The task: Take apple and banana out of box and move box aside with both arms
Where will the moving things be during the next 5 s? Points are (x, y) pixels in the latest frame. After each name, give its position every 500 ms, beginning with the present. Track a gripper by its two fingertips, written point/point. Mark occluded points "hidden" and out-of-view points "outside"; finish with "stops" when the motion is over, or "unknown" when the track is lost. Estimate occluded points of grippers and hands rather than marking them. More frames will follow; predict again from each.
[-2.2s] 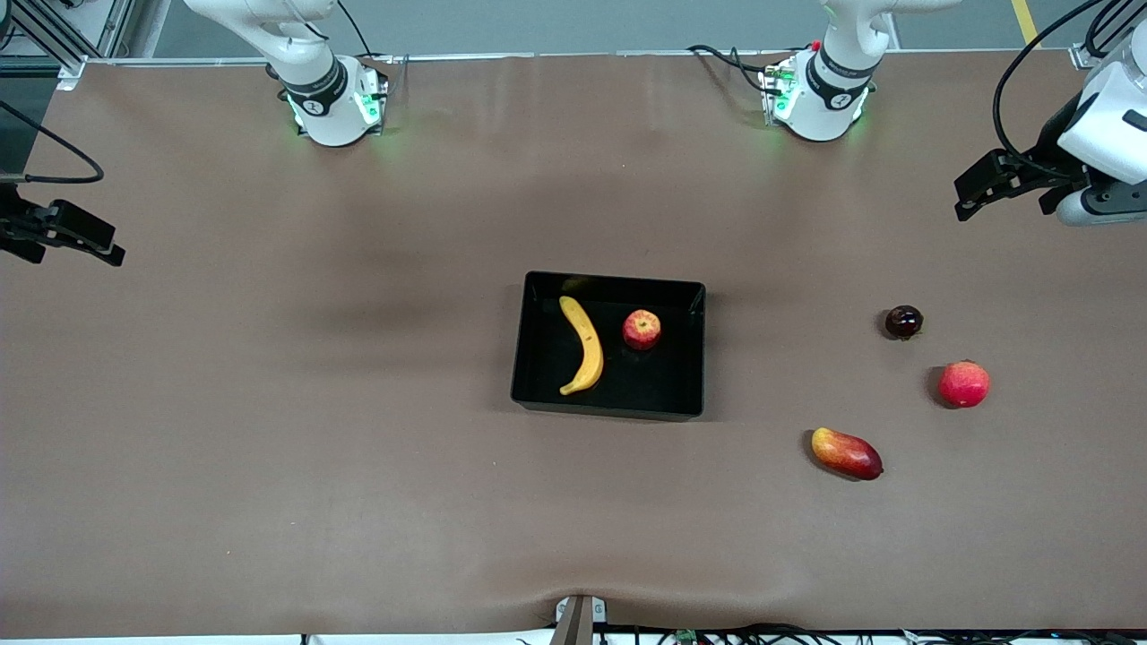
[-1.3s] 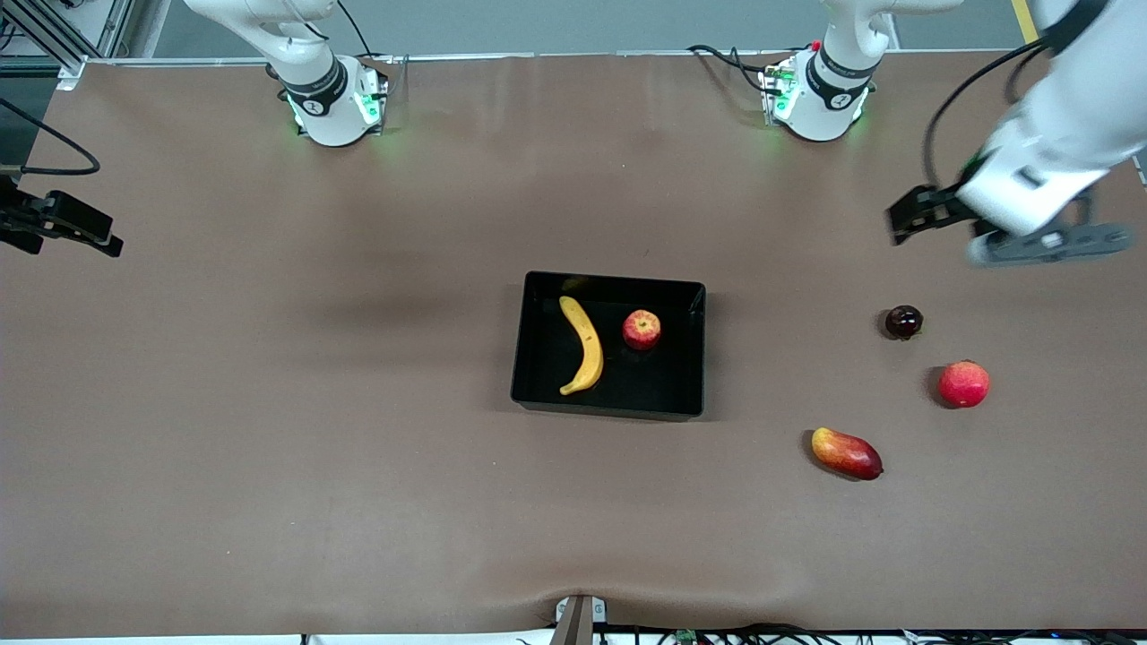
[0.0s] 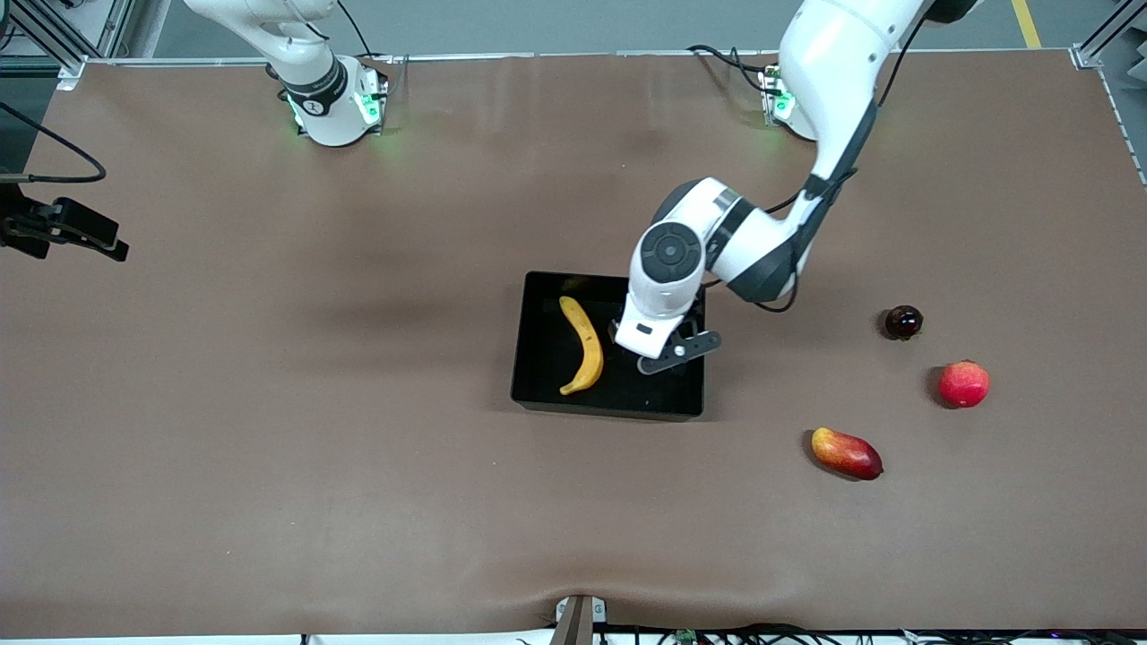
red-yellow apple: hidden hidden hidden (692, 358) (779, 365) (844, 364) (854, 359) stops
robot's left gripper: (628, 337)/(674, 319) (616, 335)/(661, 319) (625, 331)/(658, 319) (638, 350)/(675, 337) (783, 369)/(825, 358) (831, 369)/(869, 358) (832, 359)/(867, 348) (832, 357)/(872, 344) (835, 363)/(886, 348) (702, 331)/(757, 321) (612, 337)/(663, 333)

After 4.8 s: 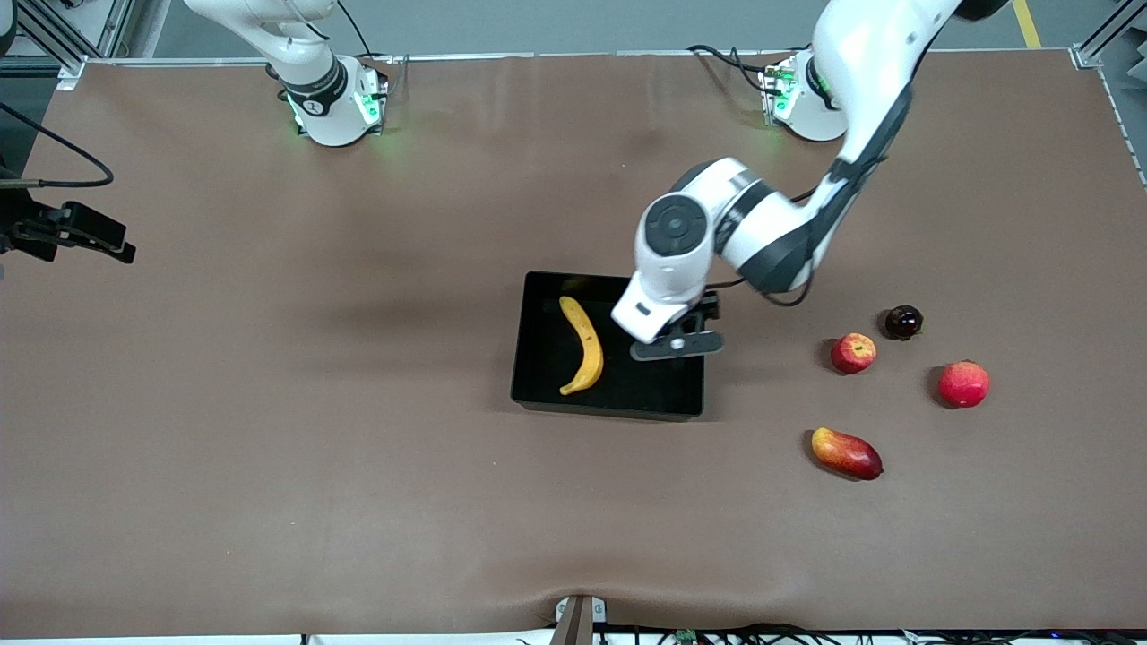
yellow banana: (584, 346) (584, 346) (585, 345) (587, 344) (602, 343) (698, 361) (822, 389) (890, 409) (927, 420) stops
black box: (609, 344) (609, 344) (609, 344) (609, 344) (609, 344) (609, 344) (609, 344) (609, 344) (609, 344) (605, 349) (574, 364)
robot's left gripper: (642, 327)/(695, 322) (589, 347)/(638, 346) (576, 353)/(622, 353) (588, 355)/(607, 355) (594, 357)/(614, 357) (695, 367)/(717, 363) (852, 402)/(874, 395) (939, 425)/(959, 418) (935, 433)/(955, 427) (928, 436)/(948, 431) (921, 447)/(966, 435)
robot's right gripper: (58, 255)/(131, 256) (62, 258)/(135, 260) (77, 267)/(147, 269) (96, 274)/(164, 275) (112, 270)/(178, 270) (179, 295)/(236, 295) (324, 337)/(378, 342) (441, 359)/(491, 366) (515, 344)/(553, 349) (524, 348)/(527, 348) (482, 362)/(484, 362)

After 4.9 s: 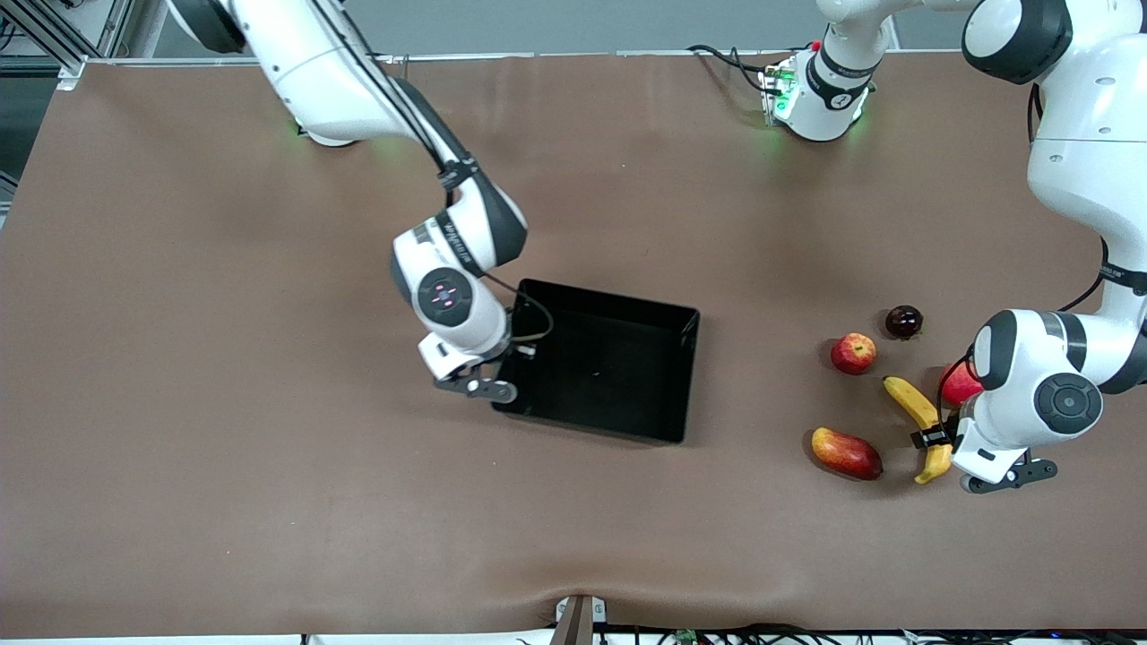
black box: (597, 360) (521, 374) (415, 390) (294, 368) (233, 355) stops
robot's left gripper: (921, 441)/(956, 432) (942, 443)/(997, 429) (967, 404)/(1031, 387) (981, 321)/(1054, 304) (965, 257)/(1044, 244) (957, 246)/(1034, 236) (965, 238)/(1042, 229) (955, 242)/(1031, 234) (956, 246)/(1032, 238) (961, 246)/(1037, 238) (967, 246)/(1044, 238)
robot's right gripper: (507, 357)/(509, 358) (421, 367)/(423, 368) (321, 385)/(323, 385) (197, 375)/(199, 376) (140, 365)/(142, 365) (162, 359)/(167, 359) (105, 383)/(143, 384) (72, 431)/(130, 424) (140, 423)/(196, 425) (76, 305)/(142, 311) (36, 195)/(108, 200)

